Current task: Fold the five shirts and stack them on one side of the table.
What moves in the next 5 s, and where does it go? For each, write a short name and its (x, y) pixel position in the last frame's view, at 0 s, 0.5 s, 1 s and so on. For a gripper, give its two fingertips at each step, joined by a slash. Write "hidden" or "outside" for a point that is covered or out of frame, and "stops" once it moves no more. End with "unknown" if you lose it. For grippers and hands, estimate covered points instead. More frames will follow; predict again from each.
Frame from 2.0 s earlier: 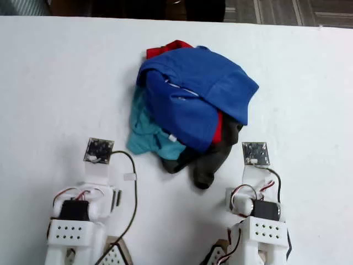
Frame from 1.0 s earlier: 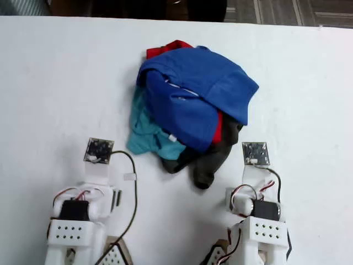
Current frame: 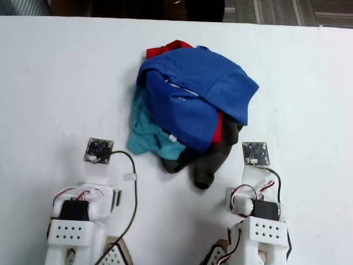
blue shirt: (194, 94) (194, 94) (194, 94) (194, 94) (194, 94) (194, 94) (194, 94) (194, 94) (194, 95) (181, 94) (159, 102)
red shirt: (186, 91) (186, 91) (186, 91) (186, 91) (186, 91) (186, 91) (186, 91) (186, 91) (185, 92) (176, 92) (161, 99)
teal shirt: (157, 124) (157, 124) (157, 124) (157, 124) (157, 124) (157, 124) (157, 124) (157, 124) (156, 124) (151, 125) (142, 139)
dark gray shirt: (200, 130) (200, 130) (200, 130) (200, 130) (200, 130) (200, 130) (200, 130) (200, 130) (200, 130) (194, 130) (182, 131)
right gripper: (247, 187)/(240, 186) (247, 187)/(240, 186) (247, 187)/(240, 186) (247, 187)/(240, 186) (220, 179)/(213, 181) (217, 168)/(210, 170) (210, 148)/(202, 150) (203, 128)/(195, 131) (186, 127)/(178, 130) (176, 115)/(169, 119) (154, 121)/(147, 126)

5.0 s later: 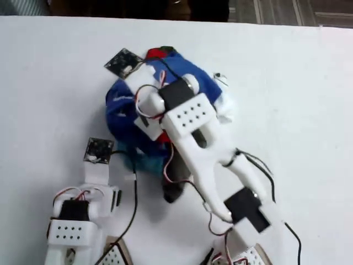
blue shirt: (159, 102) (156, 109) (156, 109) (156, 109) (156, 109) (156, 109) (156, 109) (159, 112) (147, 114) (43, 113) (2, 117)
red shirt: (161, 99) (162, 109) (162, 109) (162, 109) (162, 109) (162, 109) (162, 109) (162, 110) (152, 109) (47, 128) (6, 136)
teal shirt: (142, 139) (143, 146) (143, 146) (143, 146) (143, 146) (143, 146) (143, 146) (143, 146) (137, 147) (58, 136) (26, 134)
left gripper: (99, 187)/(106, 187) (99, 187)/(106, 187) (99, 187)/(106, 187) (99, 183)/(107, 184) (99, 165)/(109, 166) (98, 145)/(116, 149) (108, 120)/(138, 125) (137, 110)/(168, 121) (125, 107)/(135, 110) outside outside
right gripper: (154, 121)/(147, 126) (213, 107)/(204, 110) (245, 132)/(236, 133) (240, 144)/(232, 145) (243, 141)/(235, 142) (241, 141)/(234, 141) stops

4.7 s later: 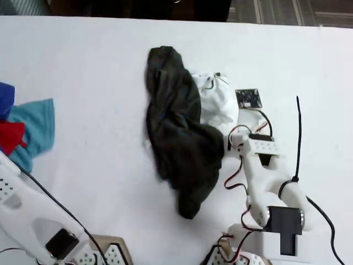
blue shirt: (1, 113) (2, 120) (3, 126) (5, 126) stops
red shirt: (6, 135) (6, 137) (7, 138) (9, 138) (11, 138) (16, 139) (20, 140) stops
teal shirt: (26, 131) (26, 135) (26, 138) (26, 138) (26, 138) (26, 139) stops
dark gray shirt: (183, 135) (183, 135) (177, 134) (152, 125) (126, 116) (69, 110) (24, 109) stops
left gripper: outside outside (67, 92)/(106, 109) (76, 95)/(103, 107) (85, 99)/(100, 105) outside outside outside (4, 88)/(43, 72) (79, 98)/(117, 97) (150, 113)/(184, 129)

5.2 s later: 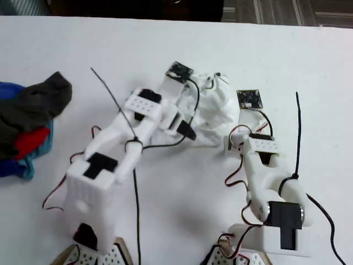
white printed shirt: (195, 111) (195, 111) (188, 110) (173, 107) (163, 105) (163, 104) (164, 104) (162, 111) (160, 114) stops
left gripper: (165, 119)/(195, 139) (171, 110)/(178, 115) (141, 106)/(148, 109) (101, 107)/(108, 109) (76, 109)/(83, 110) (78, 112)/(85, 113) (82, 112)/(89, 113) (81, 112)/(88, 113) (76, 122)/(83, 123) (77, 128)/(84, 129) (77, 129)/(84, 130)
right gripper: (240, 141)/(232, 141) (240, 141)/(232, 141) (240, 141)/(232, 141) (233, 130)/(222, 132) (215, 123)/(203, 126) (191, 118)/(181, 122) (203, 94)/(195, 97) (206, 107)/(198, 110) (209, 123)/(201, 125) (219, 117)/(212, 120) (217, 111)/(210, 114)

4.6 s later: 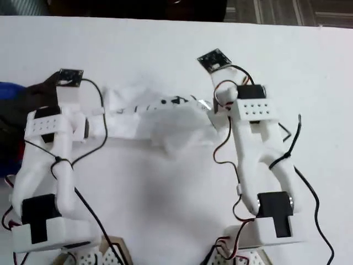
left gripper: (77, 129)/(84, 130) (77, 129)/(84, 130) (77, 129)/(84, 130) (77, 129)/(84, 130) (77, 129)/(84, 130) (77, 128)/(84, 128) (72, 123)/(79, 123) (64, 124)/(71, 124) (63, 123)/(70, 123) (64, 125)/(71, 125) (65, 129)/(72, 129)
right gripper: (222, 115)/(214, 118) (216, 110)/(209, 113) (211, 105)/(203, 108) (204, 105)/(197, 108) (197, 111)/(188, 114) (197, 109)/(189, 112) (198, 97)/(190, 100) (176, 121)/(169, 126) (164, 137)/(157, 143) (176, 127)/(169, 132) (178, 128)/(172, 134)

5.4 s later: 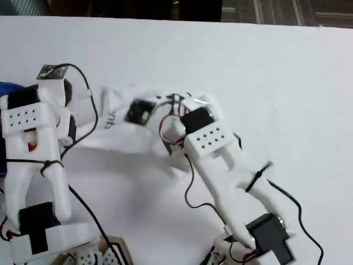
white printed shirt: (156, 125) (157, 127) (157, 129) (157, 129) (157, 128) (157, 126) (157, 129) (158, 131) stops
right gripper: (182, 155)/(176, 161) (183, 160)/(177, 166) (182, 165)/(176, 172) (178, 167)/(171, 174) (174, 159)/(167, 167) (178, 152)/(172, 159) (185, 163)/(179, 170) (191, 169)/(186, 176) (195, 169)/(190, 175) (197, 170)/(191, 177) (196, 172)/(191, 179)

